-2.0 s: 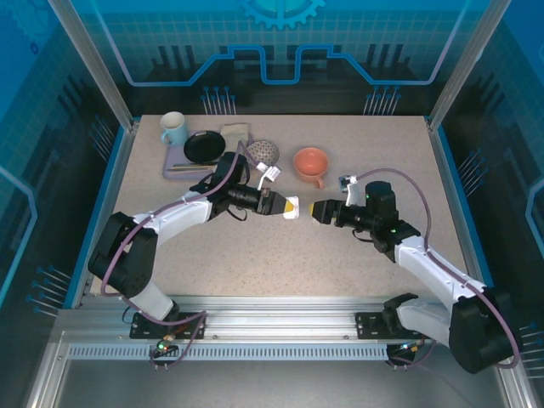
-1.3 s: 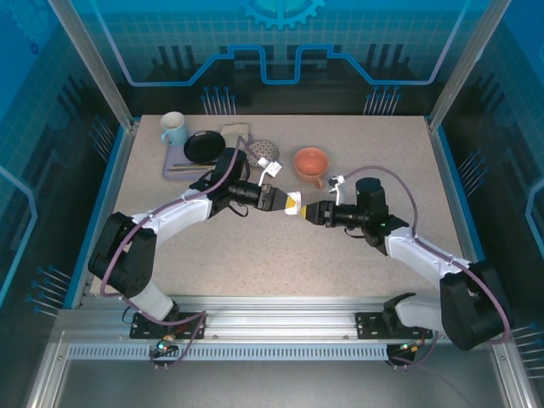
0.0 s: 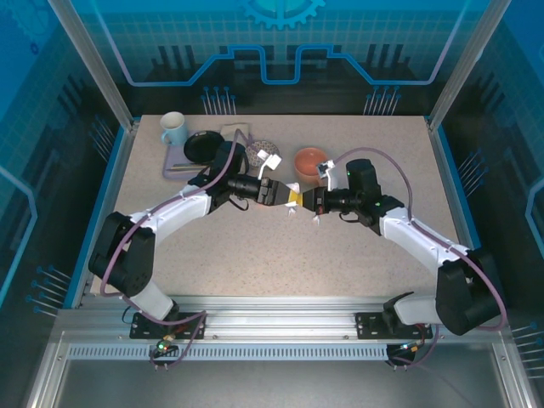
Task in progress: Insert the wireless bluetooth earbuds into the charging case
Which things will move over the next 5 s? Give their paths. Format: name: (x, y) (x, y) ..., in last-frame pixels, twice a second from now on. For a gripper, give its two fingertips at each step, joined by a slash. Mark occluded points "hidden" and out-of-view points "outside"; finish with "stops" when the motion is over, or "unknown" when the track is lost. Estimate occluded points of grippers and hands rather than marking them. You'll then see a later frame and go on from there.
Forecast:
white charging case: (292, 196) (292, 196) (294, 202) (294, 201) (294, 199) (294, 197) (290, 194) (285, 192) (283, 190) (293, 191) (299, 198)
robot's left gripper: (291, 196)/(297, 198) (288, 187)/(291, 191) (285, 203)/(287, 203) (292, 204)/(294, 204) (294, 202)/(296, 202) (294, 199)/(296, 200) (294, 199)/(295, 199) (285, 196)/(287, 198) (282, 194)/(284, 198) (294, 194)/(295, 199) (300, 202)/(300, 208)
robot's right gripper: (298, 199)/(298, 199) (301, 195)/(301, 195) (301, 203)/(301, 203) (300, 201)/(300, 201) (302, 198)/(302, 198) (302, 196)/(302, 196) (302, 195)/(302, 195) (307, 186)/(312, 182) (327, 179)/(336, 178) (331, 198)/(341, 200) (328, 197)/(339, 199)

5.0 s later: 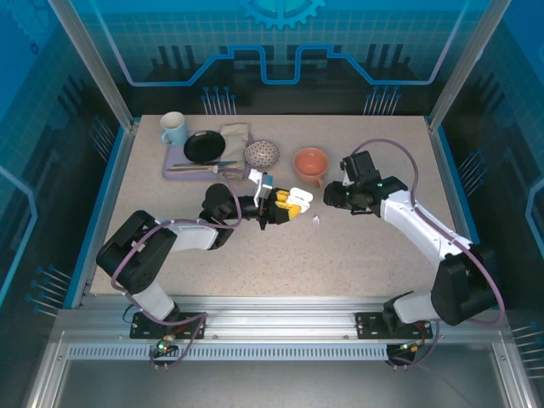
white charging case: (299, 199) (303, 197) (305, 196) (306, 194) (306, 193) (306, 193) (308, 188) (311, 181) (314, 175) (316, 169) (306, 178)
robot's left gripper: (300, 202)/(300, 208) (304, 201)/(304, 206) (306, 199)/(306, 203) (306, 198)/(306, 202) (307, 198)/(307, 202) (307, 198)/(307, 203) (308, 196)/(308, 200) (304, 189)/(305, 209) (276, 166)/(288, 193) (265, 140)/(286, 162) (267, 160)/(278, 178)
robot's right gripper: (328, 197)/(339, 199) (322, 181)/(327, 179) (316, 190)/(318, 188) (318, 194)/(320, 192) (315, 194)/(319, 191) (314, 192)/(316, 191) (317, 189)/(317, 189) (320, 184)/(320, 184) (324, 176)/(324, 176) (326, 168)/(326, 168) (318, 174)/(318, 174)

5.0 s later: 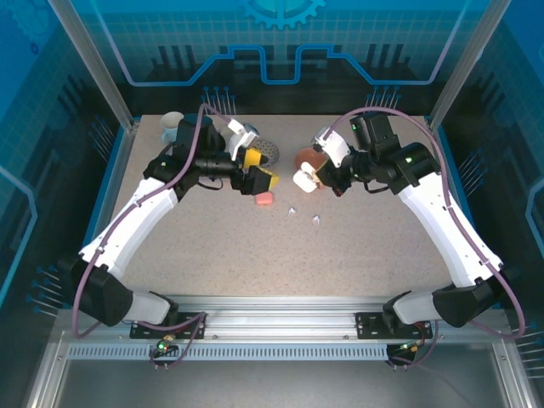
white charging case: (306, 178) (291, 191) (285, 194) stops
robot's left gripper: (267, 161)/(278, 179) (276, 182)/(280, 193) (280, 190)/(282, 197) (281, 193)/(282, 198) (282, 196)/(283, 199) (282, 196)/(283, 198) (282, 200)/(283, 203) (277, 203)/(279, 207) (284, 198)/(286, 203) stops
robot's right gripper: (318, 174)/(318, 174) (301, 186)/(301, 186) (293, 188)/(293, 188) (294, 187)/(294, 187) (295, 187)/(295, 187) (296, 186)/(296, 186) (311, 168)/(322, 155) (336, 176)/(352, 173) (329, 201)/(345, 203) (313, 217)/(328, 214) (308, 215)/(321, 211)

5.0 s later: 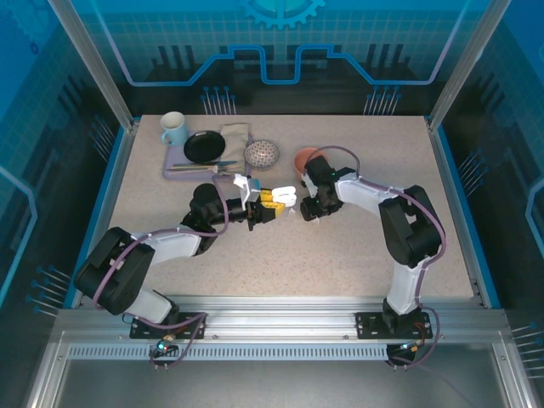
robot's right gripper: (308, 215)/(321, 211) (309, 218)/(320, 213) (310, 219)/(321, 215) (312, 219)/(320, 216) (313, 219)/(318, 217) (320, 207)/(324, 205) (331, 181)/(337, 180) (301, 171)/(307, 167) (296, 177)/(301, 173) (296, 185)/(300, 181) (295, 183)/(298, 181)

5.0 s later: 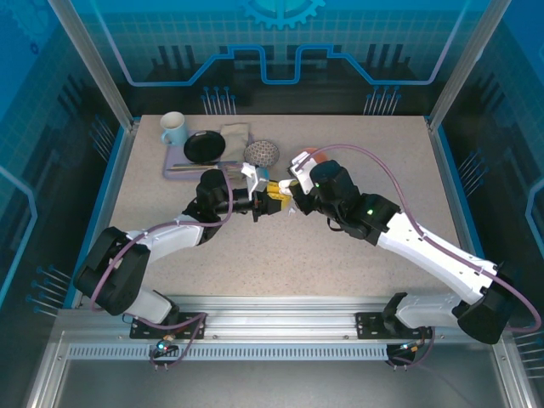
white charging case: (288, 189) (288, 189) (288, 189) (289, 188) (288, 187) (281, 184) (273, 182) stops
robot's left gripper: (288, 192)/(290, 197) (288, 192)/(290, 198) (288, 192)/(290, 198) (288, 191)/(290, 196) (288, 190)/(290, 196) (278, 188)/(281, 193) (271, 186)/(274, 192) stops
robot's right gripper: (295, 183)/(298, 181) (291, 187)/(295, 184) (292, 187)/(295, 185) (298, 186)/(300, 184) (313, 179)/(319, 176) (313, 205)/(329, 205) (289, 211)/(303, 209) (291, 213)/(304, 211) (306, 216)/(318, 215) (298, 210)/(310, 209) (307, 220)/(319, 218)

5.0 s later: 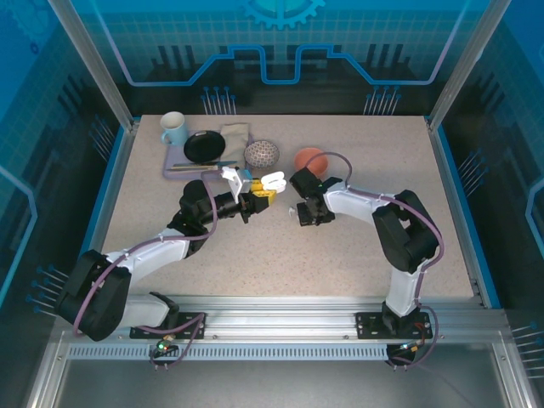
white earbud: hidden hidden (303, 220) (309, 227) (309, 227) hidden hidden (304, 232) hidden hidden hidden
robot's right gripper: (307, 220)/(319, 218) (301, 214)/(315, 213) (300, 213)/(313, 211) (310, 223)/(323, 221) (302, 218)/(320, 217) (297, 226)/(314, 226) (289, 239)/(304, 237) (296, 226)/(311, 221) (294, 233)/(307, 228) stops

